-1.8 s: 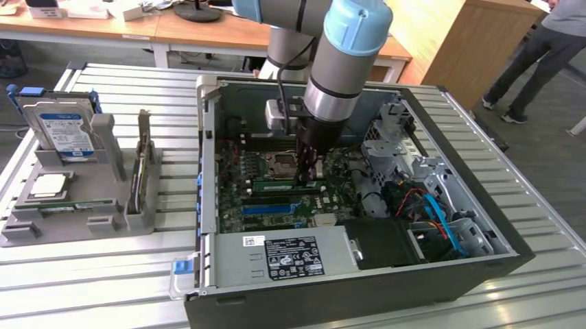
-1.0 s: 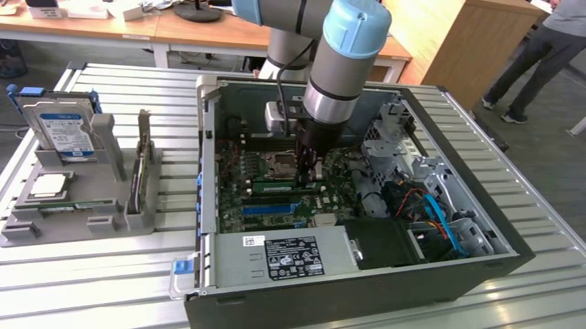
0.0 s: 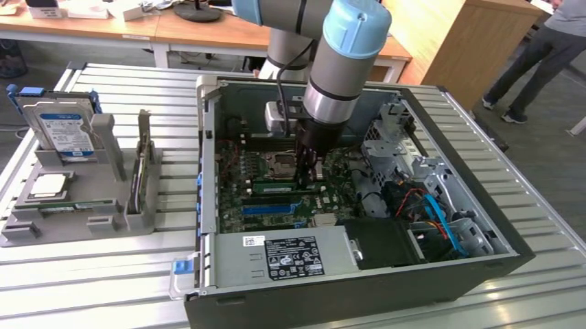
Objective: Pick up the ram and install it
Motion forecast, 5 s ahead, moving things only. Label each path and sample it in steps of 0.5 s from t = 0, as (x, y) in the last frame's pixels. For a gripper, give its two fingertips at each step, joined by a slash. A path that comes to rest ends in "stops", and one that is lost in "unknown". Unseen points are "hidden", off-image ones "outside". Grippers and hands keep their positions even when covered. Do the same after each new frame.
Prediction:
black robot gripper: (301, 189)/(300, 181) (302, 187)/(301, 179) (302, 186)/(301, 178) (303, 184)/(302, 176) (303, 182)/(302, 174) (304, 180)/(303, 172) (304, 178)/(304, 170) (305, 176)/(304, 168) stops

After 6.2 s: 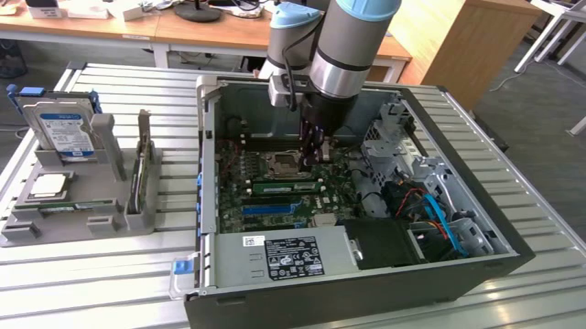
black robot gripper: (306, 171)/(305, 168) (309, 171)/(308, 168) (312, 170)/(311, 167) (316, 170)/(315, 167) (321, 170)/(320, 167) (326, 170)/(325, 167) stops

